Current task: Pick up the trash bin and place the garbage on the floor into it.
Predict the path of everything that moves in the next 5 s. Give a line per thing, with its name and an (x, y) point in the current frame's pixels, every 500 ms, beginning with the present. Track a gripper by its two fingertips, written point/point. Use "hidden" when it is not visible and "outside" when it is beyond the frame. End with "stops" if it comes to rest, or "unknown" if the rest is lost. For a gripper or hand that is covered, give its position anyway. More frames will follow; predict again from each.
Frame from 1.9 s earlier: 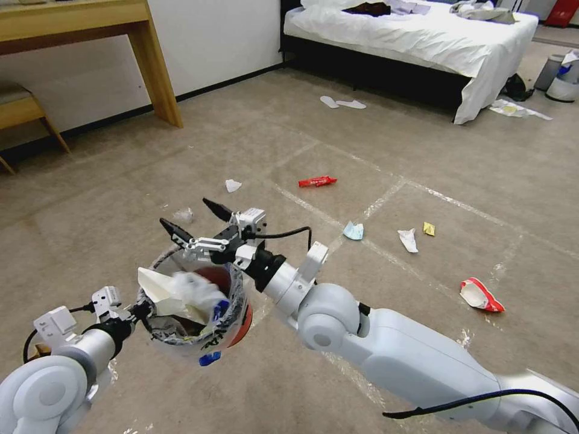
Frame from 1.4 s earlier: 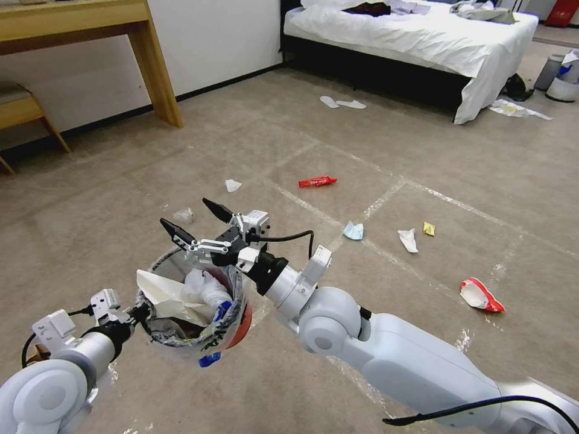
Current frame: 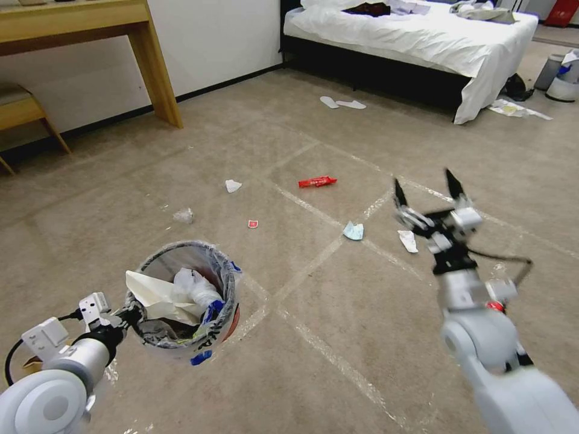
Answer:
light blue face mask: (354, 231) (354, 231) (354, 231) (356, 242) (359, 253) (363, 268) (368, 289) (374, 310) (376, 316) (376, 316) (378, 325)
red snack wrapper: (318, 182) (318, 182) (318, 182) (318, 189) (320, 196) (321, 206) (323, 220) (325, 234) (327, 237) (327, 237) (327, 243)
robot's right gripper: (445, 169)/(394, 178) (470, 222)/(418, 222) (470, 222)/(418, 223) (466, 223)/(415, 224) (464, 224)/(413, 225) (463, 224)/(413, 224) (458, 227)/(409, 227) (456, 228)/(407, 228) (451, 229)/(403, 230) (450, 231)/(401, 233) (444, 231)/(397, 232)

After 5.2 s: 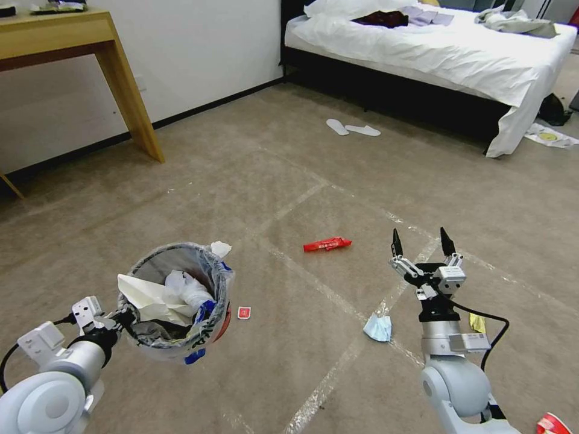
light blue face mask: (378, 328) (378, 329) (378, 329) hidden hidden hidden (369, 305) (342, 237) (278, 242) (207, 268) (153, 289)
robot's left gripper: (137, 299)/(138, 299) (129, 299)/(130, 299) (128, 302)/(128, 302) (128, 304)/(128, 304) (128, 305)/(129, 305) (129, 306)/(129, 306) (129, 306)/(129, 306) (136, 303)/(136, 303) (146, 302)/(146, 302) (149, 300)/(149, 299) (147, 297)/(147, 296)
robot's right gripper: (444, 231)/(397, 232) (434, 287)/(397, 272) (398, 332)/(368, 318) (390, 340)/(361, 328) (389, 329)/(364, 321) (379, 327)/(369, 324) (377, 326)/(377, 326) (349, 240)/(349, 240) (290, 190)/(290, 190) (173, 269)/(173, 269) (167, 290)/(167, 290)

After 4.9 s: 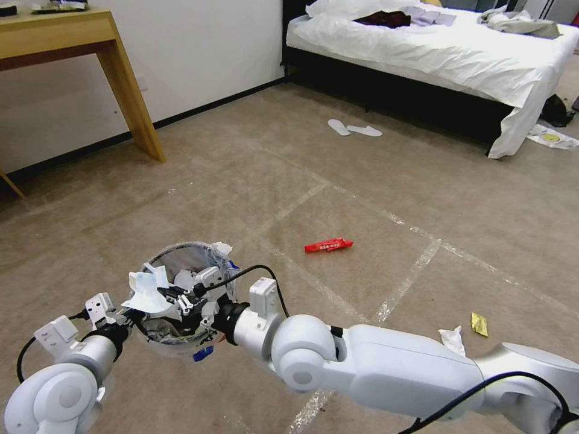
trash bin with plastic liner: (184, 299) (184, 299) (183, 300) (183, 301) (183, 303) (182, 302) (181, 303) (175, 300) stops
crumpled clear plastic: (194, 287) hidden hidden hidden (192, 290) (192, 290) (191, 290) (184, 288) (179, 288) stops
light blue face mask: (149, 289) (170, 289) (179, 289) (187, 290) (196, 295) (200, 301) (201, 304) (194, 302) stops
red snack wrapper: (327, 245) (327, 245) (327, 245) (327, 245) (327, 245) (327, 245) (327, 245) (327, 245) (327, 245) (329, 249) (331, 260)
robot's left gripper: (147, 297)/(147, 297) (146, 296)/(147, 296) (146, 299)/(146, 298) (145, 299)/(146, 298) (145, 299)/(146, 299) (145, 300)/(146, 300) (144, 300)/(145, 300) (136, 300)/(136, 299) (130, 300)/(131, 299) stops
robot's right gripper: (163, 289)/(163, 289) (179, 289)/(179, 289) (182, 288)/(182, 288) (195, 285)/(183, 293) (207, 280)/(173, 302) (200, 275)/(161, 301) (200, 193)/(157, 209) (345, 122)/(308, 128) (428, 170)/(385, 176) (417, 181)/(376, 187) (415, 184)/(374, 190)

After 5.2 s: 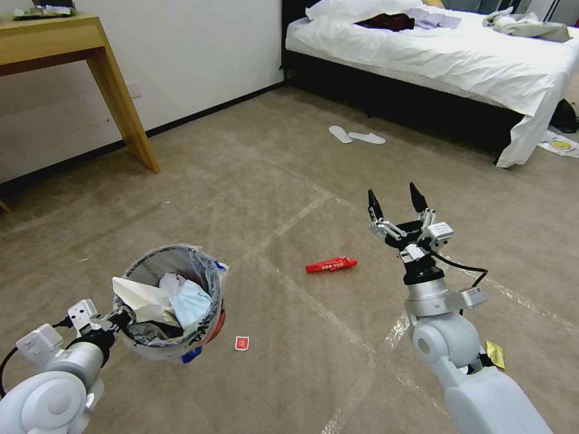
red snack wrapper: (331, 265) (331, 267) (332, 273) (333, 280) (334, 286) (335, 291) stops
robot's right gripper: (414, 186)/(373, 192) (409, 191)/(368, 198) (406, 193)/(365, 200) (406, 194)/(365, 202) (406, 196)/(366, 203) (405, 195)/(364, 203) (406, 192)/(365, 199) (398, 195)/(358, 203) (386, 199)/(347, 207) (373, 207)/(337, 211) (373, 204)/(336, 209)

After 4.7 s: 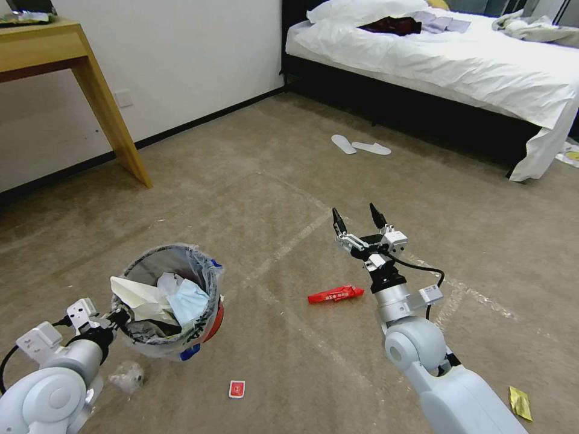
red snack wrapper: (336, 294) (336, 294) (336, 294) (336, 294) (336, 294) (338, 306) stops
robot's left gripper: (130, 301)/(130, 301) (130, 300)/(130, 300) (129, 300)/(130, 300) (130, 301)/(131, 301) (130, 302)/(131, 301) (130, 303)/(130, 302) (128, 303)/(129, 303) (128, 307)/(128, 307) (123, 309)/(124, 309) stops
robot's right gripper: (372, 206)/(336, 210) (374, 206)/(336, 212) (377, 208)/(339, 213) (381, 210)/(342, 215) (383, 211)/(344, 217) (382, 213)/(344, 217) (375, 268)/(350, 250) (360, 317)/(338, 295) (344, 317)/(324, 297) (337, 315)/(317, 296) (336, 311)/(321, 297)

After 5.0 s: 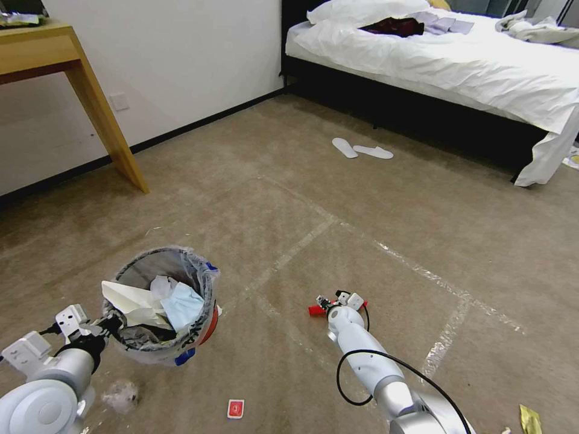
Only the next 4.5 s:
trash bin with plastic liner: (162, 306) (163, 306) (164, 307) (166, 307) (169, 307) (174, 304) (176, 303) (176, 301) stops
crumpled clear plastic: (169, 292) (171, 293) (171, 293) (173, 295) (177, 294) (182, 292) (184, 291) (185, 288) stops
light blue face mask: (182, 306) (183, 306) (183, 307) (184, 307) (188, 307) (192, 305) (194, 304) (195, 301) stops
red snack wrapper: (338, 307) (339, 307) (341, 307) (347, 298) (345, 247) (299, 183) (232, 194) (201, 227) (188, 278) (183, 292)
robot's left gripper: (122, 306)/(122, 305) (124, 305)/(125, 305) (124, 306)/(125, 306) (126, 307)/(126, 307) (131, 306)/(131, 306) (135, 304)/(136, 304) (138, 304)/(138, 304) (138, 301)/(138, 300) stops
robot's right gripper: (336, 311)/(321, 297) (331, 310)/(324, 303) (327, 308)/(327, 308) (341, 297)/(341, 297) (338, 251)/(337, 251) (291, 194)/(291, 194) (215, 212)/(215, 212) (189, 247)/(189, 247) (181, 296)/(181, 296) (172, 310)/(172, 310)

